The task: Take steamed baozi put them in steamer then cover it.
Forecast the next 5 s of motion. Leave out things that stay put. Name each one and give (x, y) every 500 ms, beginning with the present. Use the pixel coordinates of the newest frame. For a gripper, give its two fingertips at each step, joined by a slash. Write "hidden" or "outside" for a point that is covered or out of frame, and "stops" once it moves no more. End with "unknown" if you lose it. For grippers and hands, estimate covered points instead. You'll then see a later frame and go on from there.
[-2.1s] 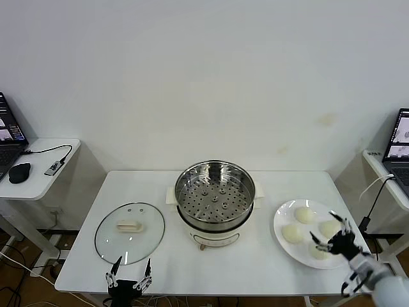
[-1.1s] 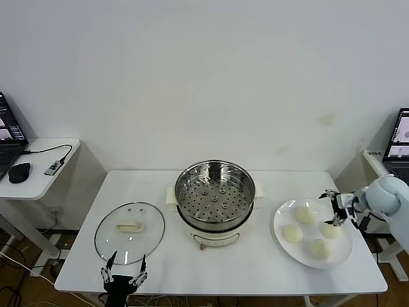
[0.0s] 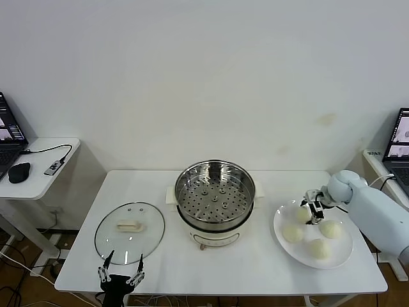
white baozi: (304, 215) (305, 211) (303, 196) (269, 166) (230, 168) (216, 176) (212, 180) stops
robot's left gripper: (115, 250)/(143, 254) (114, 250)/(143, 254) (113, 250)/(142, 253) (108, 250)/(137, 250) (105, 248)/(134, 248) (102, 247)/(131, 247) (102, 247)/(131, 247) (103, 245)/(132, 245) (106, 241)/(135, 242) (105, 242)/(134, 243) (102, 244)/(131, 244)
robot's right gripper: (304, 208)/(308, 223) (307, 204)/(311, 218) (299, 172)/(303, 187) (249, 155)/(256, 170) (215, 166)/(225, 177) (209, 174)/(222, 182) (204, 177)/(220, 184) (213, 163)/(231, 178) (269, 163)/(281, 187) (301, 195)/(309, 219) (302, 216)/(310, 240)

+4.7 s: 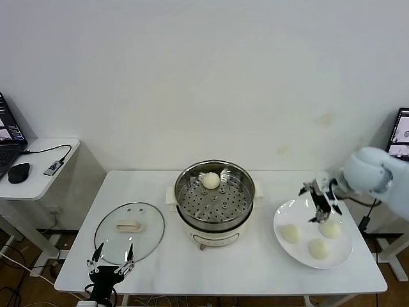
white baozi: (292, 233) (292, 233) (292, 233) (292, 233) (293, 221) (295, 191) (259, 192) (224, 192) (195, 193) stops
robot's left gripper: (104, 243)/(133, 244) (101, 244)/(130, 245) (100, 244)/(129, 244) (100, 244)/(129, 244) (101, 243)/(131, 243) (101, 241)/(130, 241) (97, 240)/(125, 238) (94, 239)/(122, 236) (93, 238)/(122, 235) (93, 237)/(122, 235) (97, 236)/(126, 234)
robot's right gripper: (303, 205)/(311, 229) (301, 220)/(308, 243) (294, 222)/(300, 245) (293, 226)/(297, 243) (298, 216)/(302, 232) (288, 174)/(291, 191) (241, 163)/(242, 180) (207, 179)/(208, 195) (197, 187)/(197, 204) (211, 175)/(213, 198) (264, 179)/(273, 203)

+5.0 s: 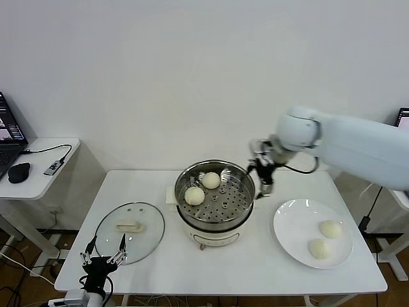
white baozi: (319, 249) (319, 249) (319, 249) (319, 249) (320, 248) (312, 226) (304, 203) (287, 183) (241, 180) (219, 201) (215, 208)
robot's left gripper: (97, 236)/(126, 234) (97, 238)/(126, 236) (97, 239)/(126, 237) (96, 239)/(125, 237) (96, 239)/(124, 237) (96, 239)/(124, 237) (96, 236)/(125, 234) (93, 234)/(123, 232) (89, 234)/(119, 232) stops
robot's right gripper: (264, 179)/(273, 203) (306, 204)/(316, 229) (322, 226)/(332, 251) (321, 235)/(330, 259) (319, 239)/(326, 259) (321, 241)/(325, 253) (314, 213)/(317, 225) (277, 166)/(281, 179) (233, 180)/(240, 192) (214, 199)/(223, 208) (212, 207)/(224, 214)

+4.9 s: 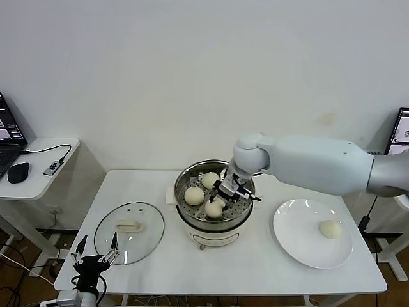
white baozi: (330, 229) (330, 229) (330, 229) (330, 229) (330, 229) (330, 229) (330, 229) (330, 229) (328, 217) (316, 194) (273, 172)
robot's right gripper: (212, 206)/(223, 213) (210, 199)/(229, 211) (233, 171)/(246, 193) (288, 176)/(294, 201) (324, 201)/(329, 225) (335, 214)/(340, 237) (332, 217)/(336, 240) (331, 222)/(334, 239) (333, 218)/(335, 232) (313, 182)/(314, 197) (267, 161)/(268, 176)

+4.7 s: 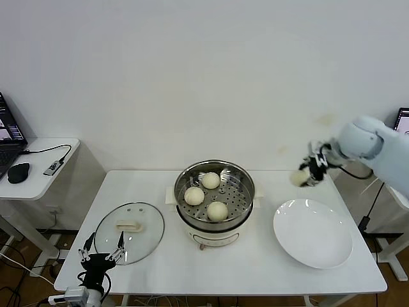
white baozi: (300, 177) (254, 169) (245, 178) (236, 188) (231, 194) stops
robot's left gripper: (95, 232)/(124, 231) (92, 232)/(120, 230) (89, 231)/(118, 229) (88, 231)/(117, 230) (89, 231)/(118, 230) (91, 231)/(120, 230) (102, 229)/(130, 229) (97, 224)/(125, 228) (105, 222)/(121, 237) (119, 213)/(126, 228) (121, 206)/(126, 221)
robot's right gripper: (295, 168)/(296, 183) (253, 165)/(254, 180) (234, 182)/(235, 197) (233, 187)/(234, 201) (235, 174)/(236, 197) (242, 159)/(236, 182) (253, 146)/(235, 167) (330, 189)/(302, 199) (379, 226)/(345, 227) (396, 245)/(360, 243) (399, 251)/(363, 248)

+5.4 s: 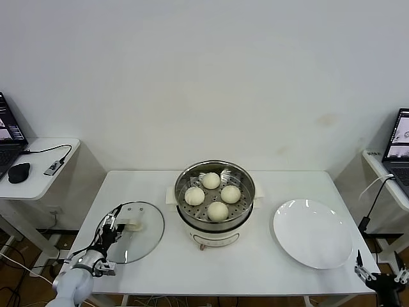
glass lid with cream handle: (130, 232) (128, 232) (127, 232) (121, 226) (121, 212) (144, 199) (178, 190) (207, 187) (214, 190) stops
robot's left gripper: (121, 203)/(126, 218) (125, 206)/(128, 214) (125, 211)/(126, 212) (116, 203)/(117, 205) (109, 186)/(110, 187) (135, 172)/(136, 174) (176, 163)/(177, 165) (205, 160)/(205, 162) (213, 164)/(213, 166) (215, 166)/(215, 168) (214, 165)/(215, 170)
robot's right gripper: (396, 252)/(360, 250) (389, 254)/(355, 252) (384, 255)/(351, 254) (373, 251)/(340, 251) (358, 247)/(327, 249) (346, 245)/(317, 248) (339, 247)/(310, 251) (335, 249)/(307, 254) (333, 250)/(305, 255) stops

